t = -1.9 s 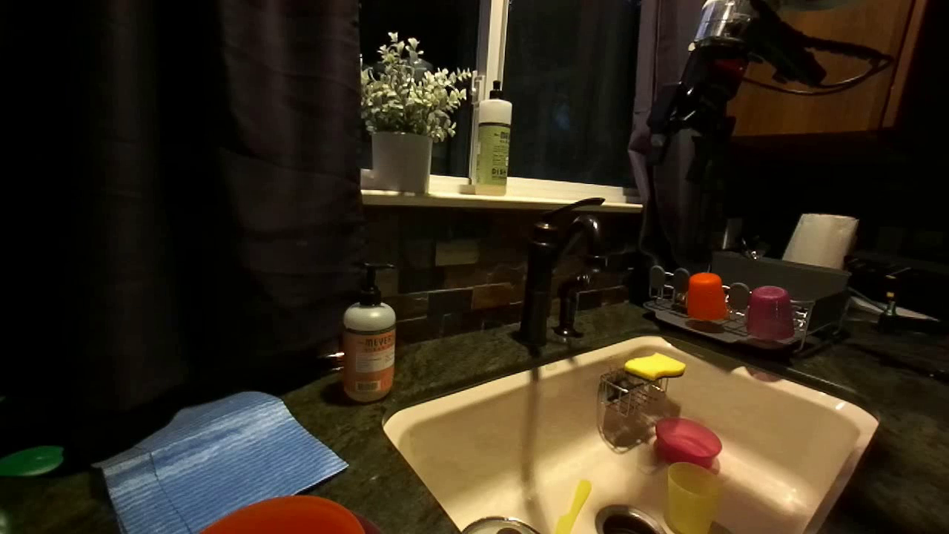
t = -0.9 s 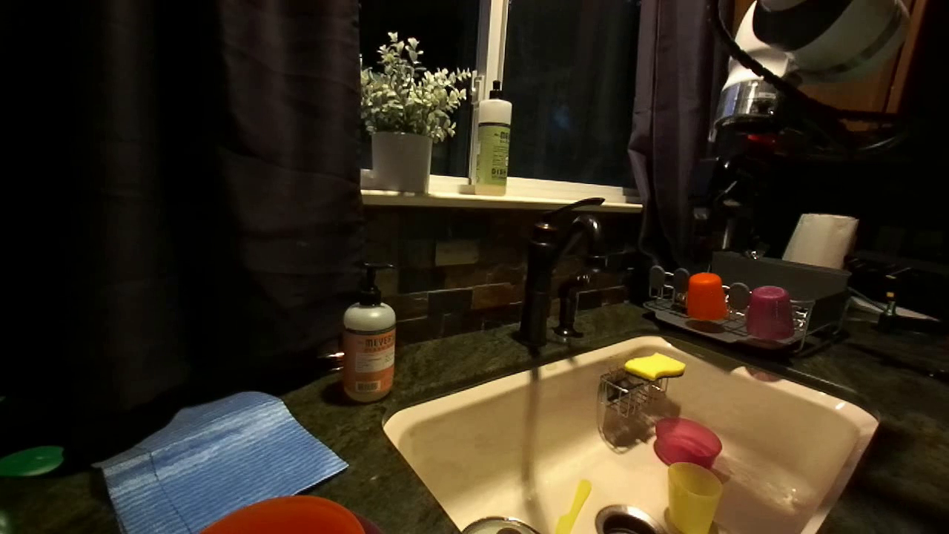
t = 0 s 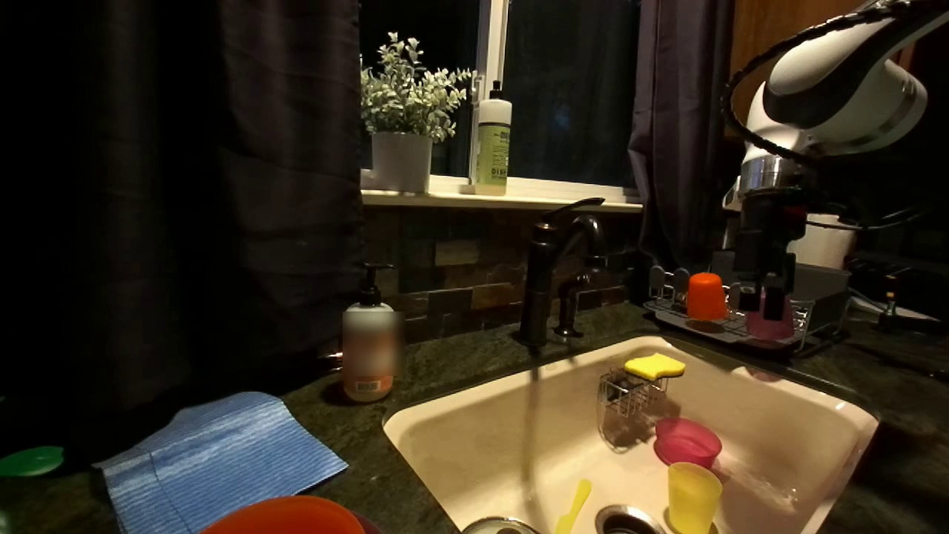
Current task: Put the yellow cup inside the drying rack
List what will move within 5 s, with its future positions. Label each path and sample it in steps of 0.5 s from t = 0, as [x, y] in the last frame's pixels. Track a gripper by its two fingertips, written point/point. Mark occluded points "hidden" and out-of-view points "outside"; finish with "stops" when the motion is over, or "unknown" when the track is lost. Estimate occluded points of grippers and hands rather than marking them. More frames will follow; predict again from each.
gripper: [772, 320]/[751, 313] [757, 323]/[734, 323] [745, 362]/[718, 371] [750, 400]/[713, 410] [747, 401]/[709, 409] [731, 426]/[689, 431] [718, 443]/[677, 449] [723, 456]/[679, 462] [716, 459]/[670, 461] [719, 469]/[673, 470] [715, 477]/[668, 477]

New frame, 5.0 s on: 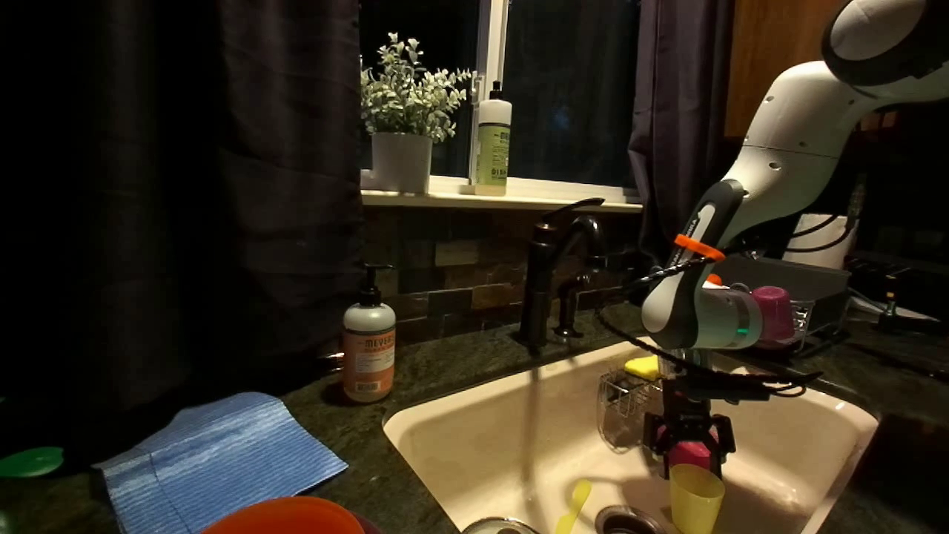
gripper: [715, 477]/[668, 477] [719, 486]/[670, 486] [717, 491]/[668, 491] [708, 498]/[660, 496] [703, 503]/[658, 501] [696, 511]/[669, 510] [694, 512]/[670, 511] [710, 513]/[660, 511] [716, 527]/[671, 525] [713, 530]/[675, 529] [700, 509]/[663, 507]

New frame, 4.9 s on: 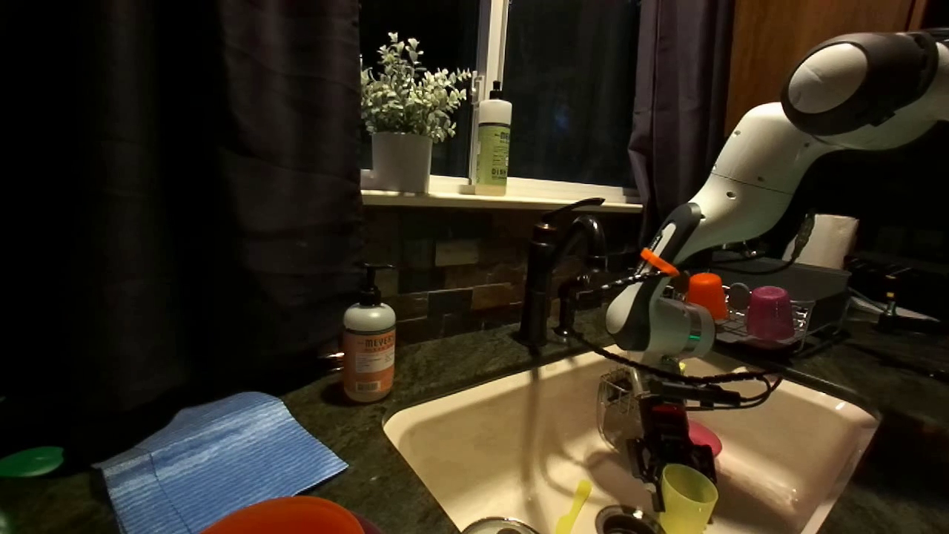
yellow plastic cup: [687, 501] [677, 467] [669, 433] [664, 394] [661, 346] [661, 318] [663, 293] [669, 262] [677, 248] [685, 235] [693, 223]
gripper: [703, 515]/[666, 513] [691, 479]/[653, 474] [679, 444]/[643, 442] [667, 403]/[636, 407] [660, 347]/[633, 353] [663, 311]/[637, 316] [658, 288]/[635, 295] [670, 252]/[648, 262] [683, 228]/[660, 238] [688, 221]/[665, 231] [691, 210]/[668, 220]

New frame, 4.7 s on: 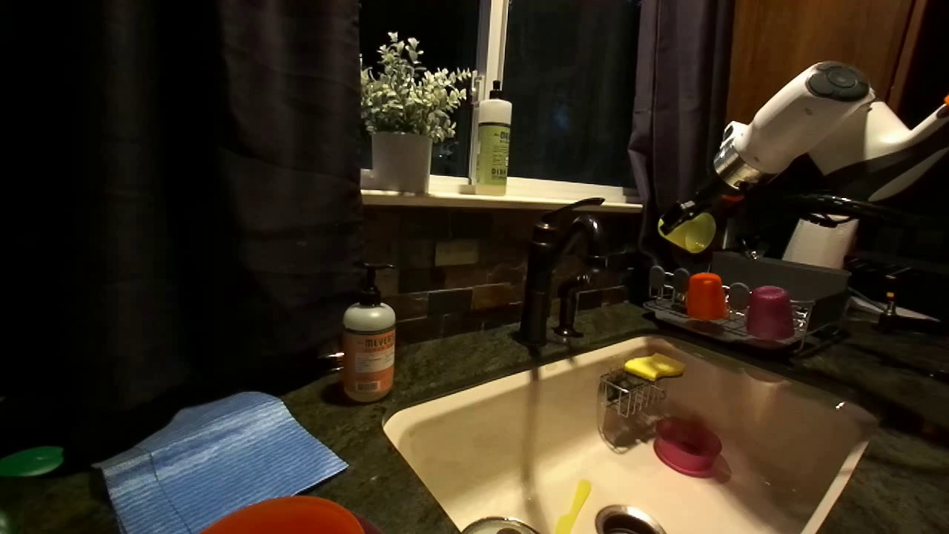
gripper: [688, 222]/[665, 231] [695, 207]/[672, 217] [697, 204]/[673, 214] [684, 209]/[660, 218] [680, 214]/[656, 223] [677, 214]/[652, 222] [678, 227]/[652, 233] [682, 230]/[655, 235] [689, 234]/[661, 237] stops

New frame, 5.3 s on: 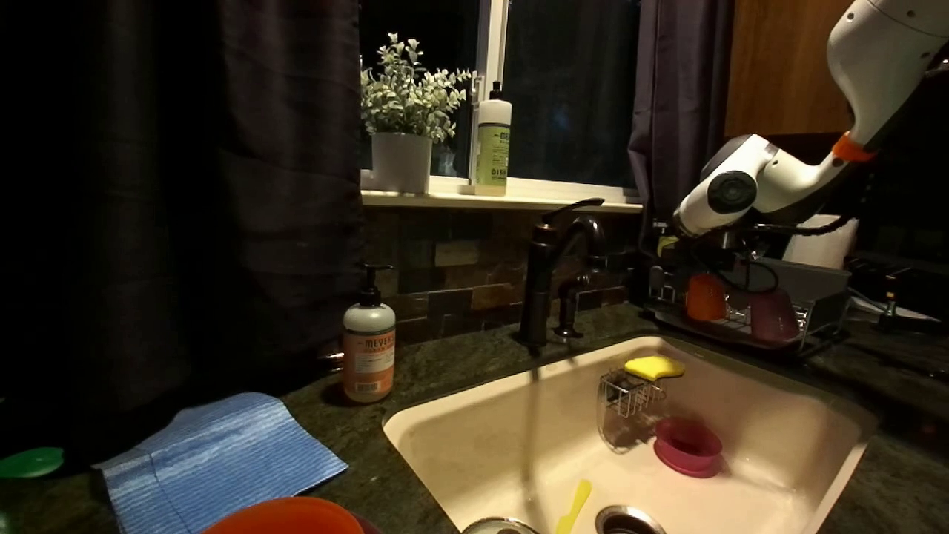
yellow plastic cup: [673, 243] [668, 246] [664, 251] [663, 257] [661, 261] [658, 267] [656, 270] [655, 276] [654, 283] stops
gripper: [687, 237]/[659, 235] [683, 237]/[655, 236] [678, 242]/[650, 241] [680, 243]/[652, 243] [681, 244]/[652, 243] [684, 246]/[655, 246] [684, 246]/[655, 245] [677, 248]/[648, 248] [670, 257]/[639, 256] [673, 246]/[635, 244] [671, 243]/[632, 243]

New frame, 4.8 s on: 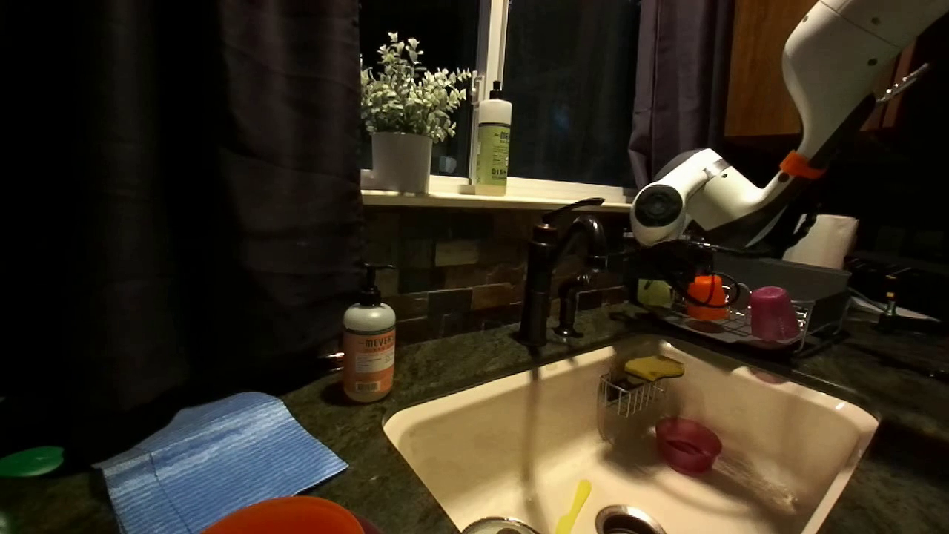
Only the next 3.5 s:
gripper: [674, 244]/[635, 243] [678, 240]/[638, 244] [705, 255]/[665, 266] [726, 202]/[687, 217] [740, 182]/[699, 194] [762, 160]/[718, 172] [774, 166]/[727, 169] [777, 168]/[729, 170]

